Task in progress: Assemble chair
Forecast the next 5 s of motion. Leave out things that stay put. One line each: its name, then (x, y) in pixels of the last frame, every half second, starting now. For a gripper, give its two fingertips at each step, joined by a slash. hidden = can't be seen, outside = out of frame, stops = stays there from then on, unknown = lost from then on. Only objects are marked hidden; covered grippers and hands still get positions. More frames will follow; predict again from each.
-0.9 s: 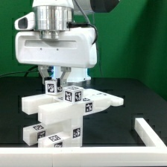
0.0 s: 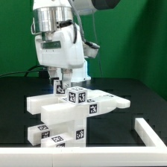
gripper: (55, 85)/(64, 88) (50, 87)/(74, 88) (48, 87)/(71, 87) (55, 87)/(66, 88) (60, 86)/(64, 88) (54, 87)/(62, 90) (44, 88)/(68, 90) (43, 89)/(73, 89) (52, 89)/(64, 89) (55, 88)/(62, 90) (58, 88)/(62, 91)

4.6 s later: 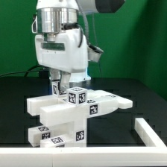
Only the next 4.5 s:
white cube nut with tags: (60, 89) (60, 89) (61, 89) (61, 89) (58, 89) (55, 89) (54, 90) stops
white chair assembly: (71, 118) (70, 118) (69, 119) (68, 119) (66, 119) (64, 120) (61, 120) (56, 121) (54, 122) (54, 122)
gripper: (57, 88)/(62, 90) (57, 87)/(62, 91) (51, 91)/(72, 93) (45, 89)/(74, 87) (53, 88)/(66, 88) (54, 88)/(66, 89) (58, 88)/(60, 90) (59, 89)/(56, 91) (60, 89)/(55, 92) (64, 76)/(59, 79)

